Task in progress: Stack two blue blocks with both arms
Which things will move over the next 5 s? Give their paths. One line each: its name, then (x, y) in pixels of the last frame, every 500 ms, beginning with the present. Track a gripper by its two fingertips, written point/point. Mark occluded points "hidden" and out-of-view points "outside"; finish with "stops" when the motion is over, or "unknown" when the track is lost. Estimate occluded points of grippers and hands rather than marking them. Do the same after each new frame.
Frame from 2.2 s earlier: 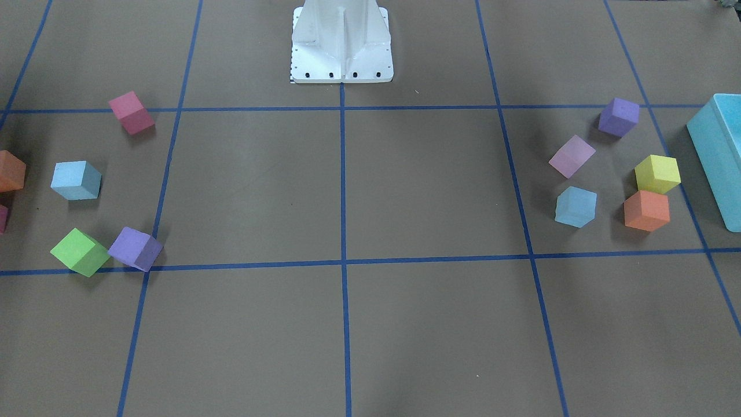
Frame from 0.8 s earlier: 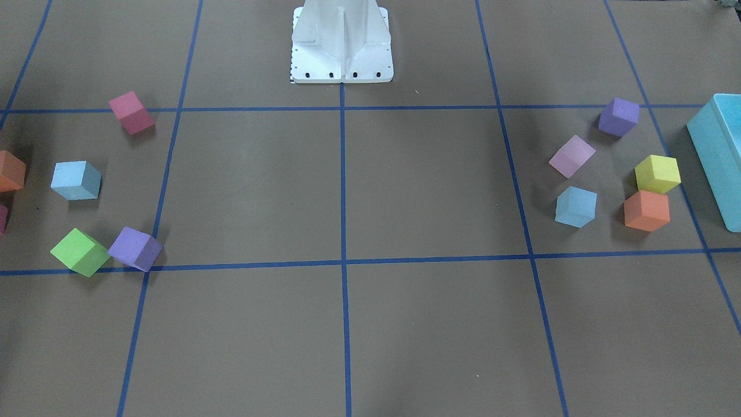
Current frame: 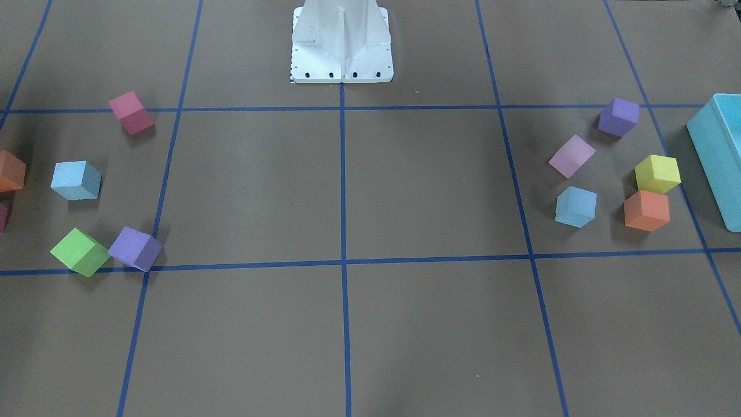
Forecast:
robot's right gripper: outside outside outside (13, 198)/outside (39, 196)/outside (43, 175)/outside (66, 176)/(22, 182) (83, 176)/(39, 181) (77, 173)/(33, 177) (88, 173)/(44, 178) (89, 181)/(46, 186)

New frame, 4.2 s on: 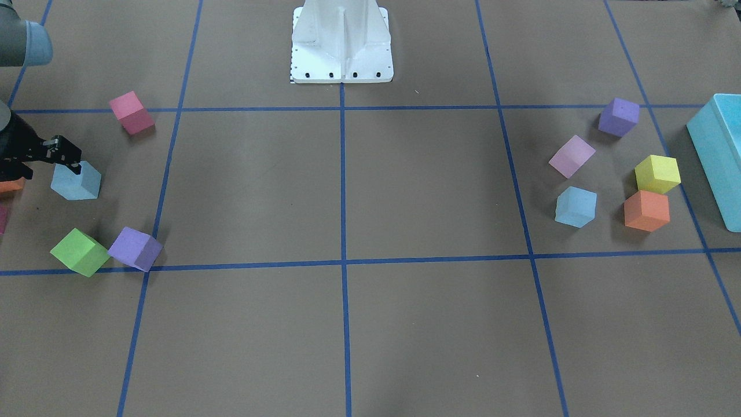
light blue block: (76, 181) (73, 182) (70, 182) (71, 182) (82, 177) (120, 174) (199, 173) (248, 167) (284, 170) (320, 173) (333, 179)
robot's right gripper: (81, 173)/(37, 177) (89, 175)/(45, 180) (90, 184)/(48, 189) (90, 186)/(63, 189) (99, 176)/(72, 180) (135, 184)/(106, 188) (225, 178)/(196, 182) (271, 169)/(242, 172) (312, 170)/(284, 173) (342, 178)/(314, 181) (350, 186)/(324, 189)

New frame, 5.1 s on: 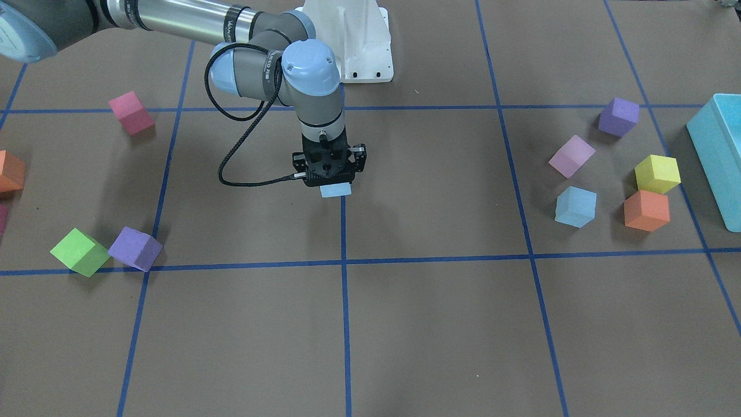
robot's left gripper: outside outside outside outside outside outside outside outside (730, 212)/(683, 209) (663, 225)/(615, 215) (632, 227)/(586, 210)
robot's right gripper: (351, 187)/(325, 190) (353, 193)/(327, 196) (356, 195)/(330, 196) (359, 196)/(333, 196) (359, 195)/(332, 196) (365, 194)/(325, 196) (357, 202)/(315, 204) (269, 237)/(219, 244) (155, 256)/(98, 268) (34, 261)/outside outside

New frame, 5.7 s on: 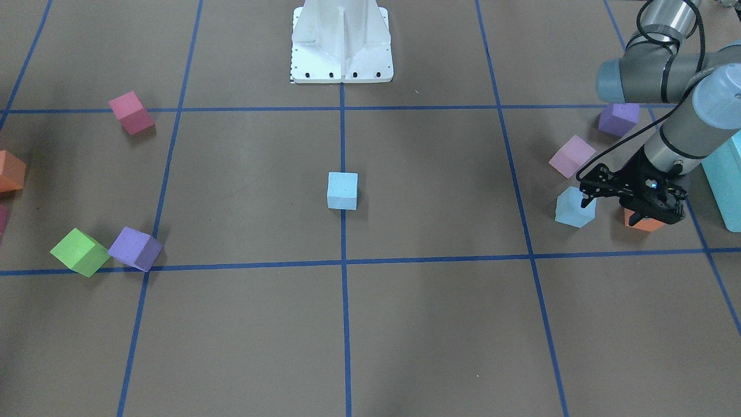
light blue block: (575, 206) (575, 206) (575, 206) (575, 206) (575, 206) (575, 206) (575, 206) (575, 206) (575, 206) (574, 206) (546, 198)
robot's left gripper: (626, 222)/(583, 205) (614, 218)/(572, 201) (615, 210)/(575, 196) (610, 207)/(570, 194) (601, 205)/(563, 193) (597, 206)/(559, 195) (595, 215)/(557, 203) (591, 216)/(557, 205) (586, 215)/(558, 207) (582, 214)/(559, 207) (569, 207)/(547, 199)

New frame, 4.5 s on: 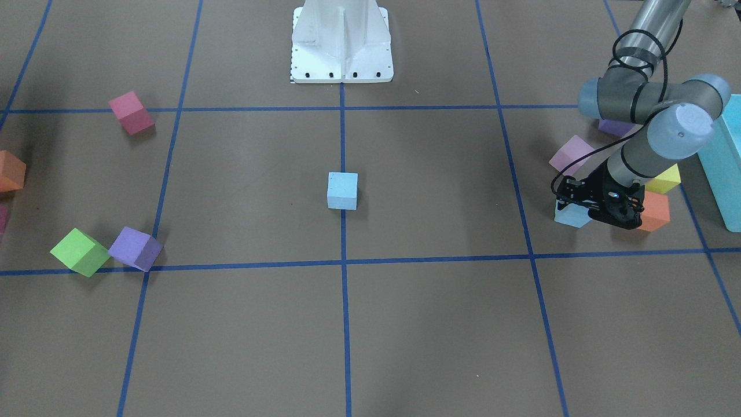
light blue block: (575, 206) (548, 198) (516, 190) (448, 175) (387, 166) (354, 179) (346, 178) (345, 175) stops
robot's left gripper: (582, 214)/(559, 207) (571, 208)/(548, 200) (525, 192)/(501, 187) (451, 167)/(426, 164) (394, 166)/(368, 165) (368, 183)/(342, 181) (362, 182)/(337, 178) (355, 173)/(330, 171) stops

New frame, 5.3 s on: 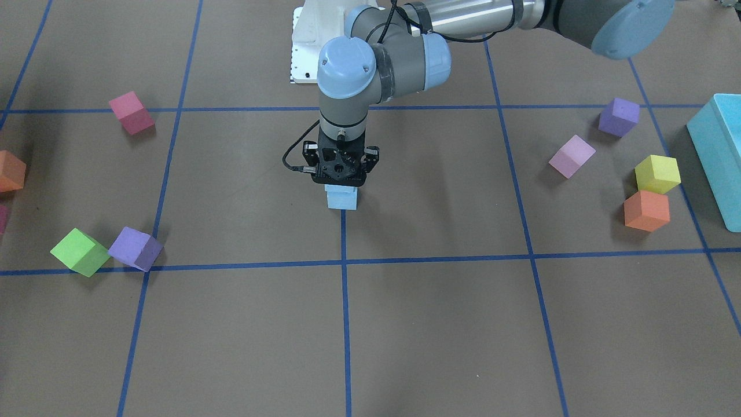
robot's left gripper: (352, 176)/(328, 174) (353, 178)/(329, 176) (355, 180)/(330, 177) (358, 179)/(327, 176) (361, 171)/(318, 165) (423, 165)/(377, 155) (513, 174)/(464, 164) (636, 189)/(583, 178) (740, 203)/(685, 194) outside/(740, 213) outside

